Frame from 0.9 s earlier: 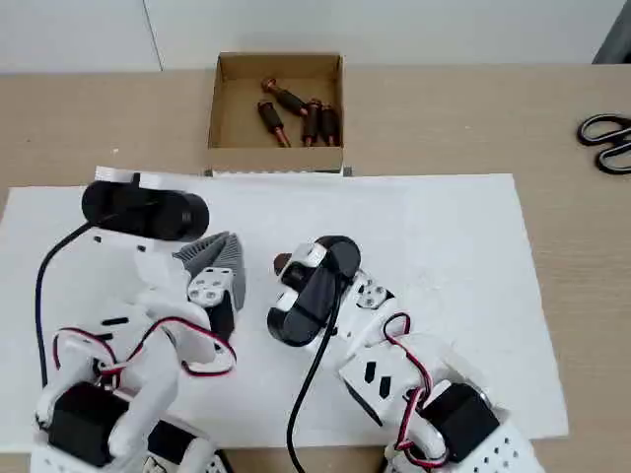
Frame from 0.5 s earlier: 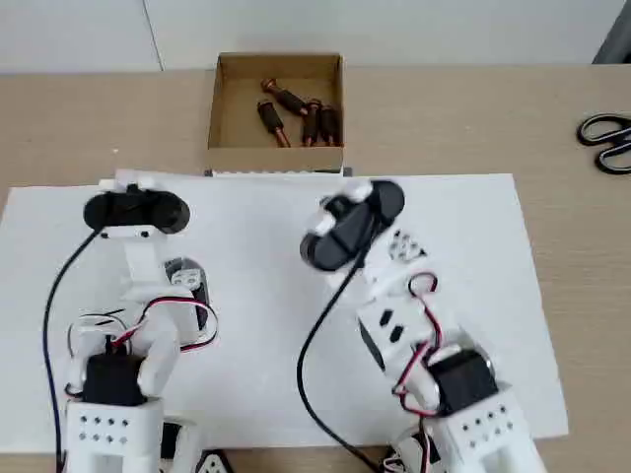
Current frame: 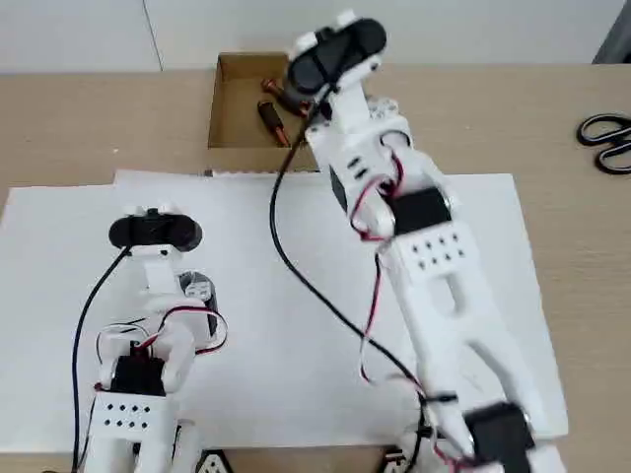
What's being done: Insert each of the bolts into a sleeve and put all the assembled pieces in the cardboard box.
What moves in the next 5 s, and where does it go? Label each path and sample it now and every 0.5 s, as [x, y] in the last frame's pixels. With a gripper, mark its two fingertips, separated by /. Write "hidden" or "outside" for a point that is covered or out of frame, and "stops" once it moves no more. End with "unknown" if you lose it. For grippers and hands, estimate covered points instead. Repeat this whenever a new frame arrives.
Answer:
copper bolt in dark sleeve: [273, 122] [273, 122] [273, 122] [259, 134] [239, 149] stops
left gripper: [181, 276]/[190, 275] [183, 282]/[192, 281] [184, 287]/[193, 286] stops
right gripper: [287, 97]/[302, 86] [282, 94]/[300, 73] [277, 91]/[298, 59] [281, 84]/[305, 53] [306, 76]/[333, 51] [399, 71]/[424, 52] [472, 84]/[495, 70] [466, 169]/[485, 159] [460, 253]/[475, 248] [454, 322]/[466, 320] [449, 325]/[461, 324]

